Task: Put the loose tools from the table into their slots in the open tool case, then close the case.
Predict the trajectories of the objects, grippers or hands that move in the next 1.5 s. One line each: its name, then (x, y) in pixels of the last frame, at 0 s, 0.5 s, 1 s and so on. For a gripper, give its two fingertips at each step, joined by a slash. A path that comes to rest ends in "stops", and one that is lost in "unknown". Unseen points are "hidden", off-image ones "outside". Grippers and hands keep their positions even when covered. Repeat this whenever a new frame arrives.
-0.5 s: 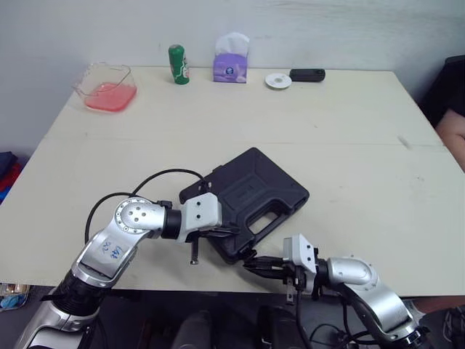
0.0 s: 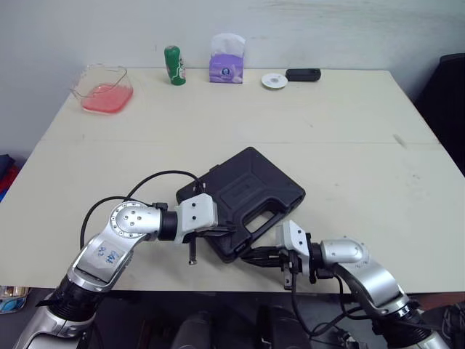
left gripper: (237, 228)/(235, 231) (235, 226)/(233, 230) (232, 223)/(230, 227) (123, 199)/(144, 214)
right gripper: (240, 254)/(240, 258) (227, 238)/(227, 242) (262, 249)/(262, 254) (348, 187)/(332, 212)

